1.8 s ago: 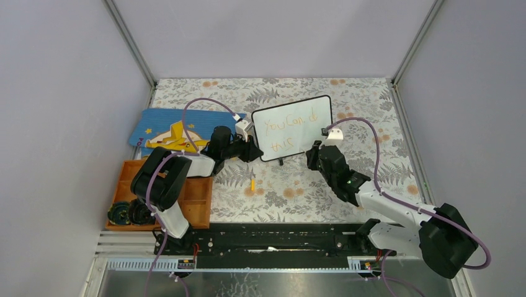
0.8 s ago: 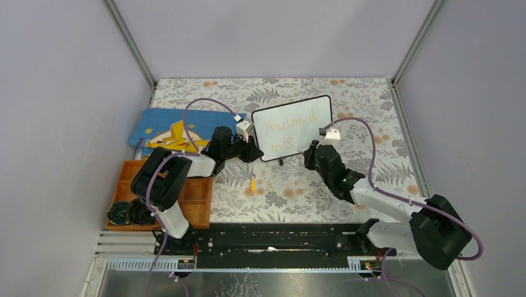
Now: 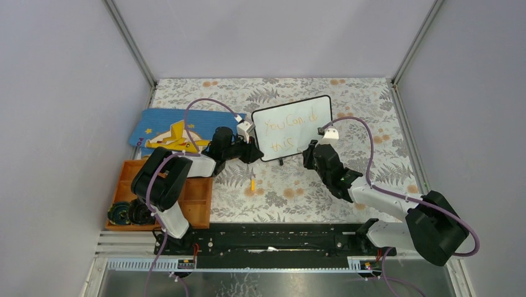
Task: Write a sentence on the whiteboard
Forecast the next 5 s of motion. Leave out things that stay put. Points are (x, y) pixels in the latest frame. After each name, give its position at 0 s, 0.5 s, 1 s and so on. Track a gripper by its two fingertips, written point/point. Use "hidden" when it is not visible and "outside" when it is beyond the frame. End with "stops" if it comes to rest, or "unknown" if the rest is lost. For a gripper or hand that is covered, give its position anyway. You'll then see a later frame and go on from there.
white marker pen: (306, 152) (306, 152) (311, 151) (317, 153) (322, 155) (323, 145) (303, 137) (294, 133) (290, 132) (288, 138) (286, 133)
robot's left gripper: (260, 151)/(262, 152) (260, 151)/(262, 153) (259, 151)/(263, 153) (256, 146)/(264, 151) (243, 140)/(259, 147) (215, 127)/(236, 131) (244, 126)/(255, 138) (256, 132)/(261, 143) (258, 135)/(263, 143) (267, 139)/(269, 145) (268, 130)/(269, 136)
robot's right gripper: (305, 152)/(307, 152) (305, 152)/(307, 152) (312, 149)/(314, 149) (318, 154)/(320, 154) (322, 156)/(324, 156) (331, 148)/(333, 147) (304, 137)/(306, 136) (295, 131)/(297, 131) (298, 134)/(299, 133) (292, 139)/(293, 138) (291, 133)/(292, 133)

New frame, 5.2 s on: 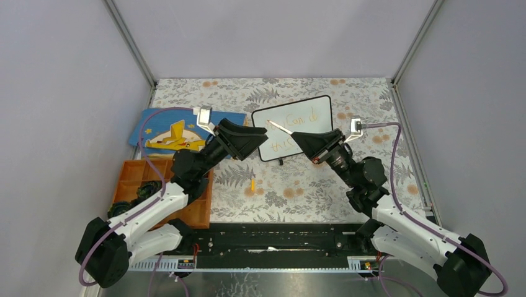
white marker pen: (286, 130) (280, 135) (308, 139) (316, 148) (320, 148) (325, 152) stops
robot's left gripper: (266, 129)/(267, 134) (274, 132)/(275, 135) (242, 140)/(255, 142) (223, 161)/(243, 156) (239, 176)/(260, 175) (244, 181)/(264, 181) (244, 183)/(261, 184) (247, 184)/(261, 184) (246, 183)/(259, 183) (247, 184)/(257, 184) (247, 184)/(253, 184)
robot's right gripper: (293, 133)/(293, 132) (287, 137)/(288, 136) (312, 141)/(314, 141) (319, 149)/(321, 149) (323, 150)/(326, 150) (327, 153)/(330, 153) stops

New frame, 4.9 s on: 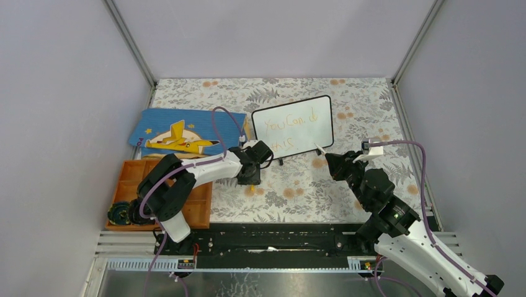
white marker pen: (325, 153) (325, 153) (325, 153) (325, 153) (325, 153) (325, 153) (314, 131) (279, 115) (273, 123) (276, 127) (264, 129)
yellow marker cap: (252, 187) (248, 186) (251, 186) (250, 187) (250, 188) (251, 179) (244, 131) (239, 103) (225, 94) stops
robot's left gripper: (247, 184)/(254, 184) (248, 184)/(251, 184) (247, 184)/(254, 184) (248, 185)/(252, 185) (250, 185)/(251, 185) (249, 177)/(251, 177) (243, 125)/(244, 125) (237, 98)/(238, 98) (223, 89)/(224, 89) stops
robot's right gripper: (327, 154)/(329, 154) (327, 154)/(329, 154) (327, 154)/(329, 154) (327, 154)/(330, 154) (327, 155)/(329, 155) (327, 155)/(329, 155) (317, 132)/(319, 132) (280, 116)/(283, 114) (275, 124)/(278, 122) (278, 134)/(282, 132) (267, 135)/(270, 132)

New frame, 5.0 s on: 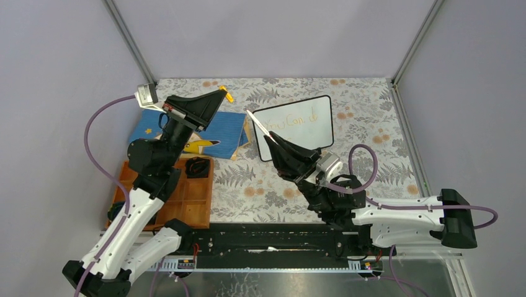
white marker pen: (263, 129) (256, 128) (254, 127) (252, 126) (251, 125) (250, 125) (248, 125) (249, 125) (251, 124) (253, 123) (255, 122)
robot's right gripper: (266, 134)/(269, 132) (258, 133)/(261, 131) (257, 132)/(260, 130) (255, 133)/(258, 130) (255, 131)/(258, 129) (253, 131)/(256, 129) (251, 131)/(254, 129) (251, 130)/(254, 128) (250, 130)/(253, 128) (255, 127)/(258, 124) (257, 126)/(260, 123)

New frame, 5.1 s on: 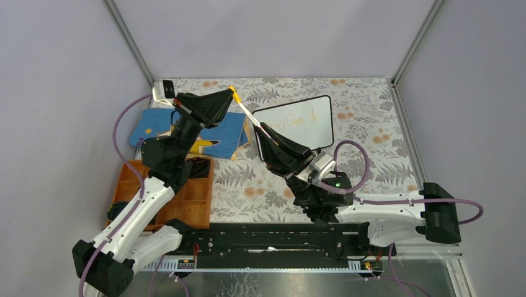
robot's right gripper: (257, 126)/(260, 123) (255, 124)/(259, 122) (251, 123)/(255, 120) (249, 121)/(253, 119) (248, 121)/(252, 118) (247, 119)/(250, 117) (246, 119)/(250, 117) (246, 120)/(250, 117) (253, 121)/(256, 119) (258, 123)/(261, 121) (256, 125)/(260, 122)

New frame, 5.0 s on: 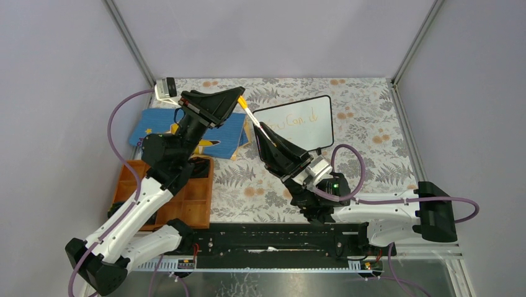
white marker pen: (260, 126) (260, 126) (257, 125) (256, 126) (254, 125) (254, 127) (256, 131) (251, 132) (246, 139) (248, 157) (250, 159)
yellow marker cap: (242, 101) (242, 101) (241, 101) (239, 102) (238, 101) (236, 104) (236, 109) (232, 111) (232, 120) (243, 142) (246, 146)
robot's left gripper: (242, 86)/(240, 86) (242, 88)/(242, 88) (242, 89)/(242, 89) (242, 90)/(241, 90) (241, 90)/(241, 90) (247, 106)/(243, 107) (255, 108)/(254, 110) (249, 110)/(249, 110) (246, 122)/(246, 122) (258, 151)/(258, 151) (260, 154)/(260, 154)
robot's right gripper: (257, 125)/(260, 122) (256, 125)/(260, 122) (254, 124)/(258, 122) (253, 124)/(256, 122) (253, 125)/(256, 122) (257, 129)/(260, 126) (256, 132)/(259, 129) (246, 145)/(261, 128) (256, 167)/(270, 144) (250, 175)/(261, 161) (247, 172)/(254, 162)

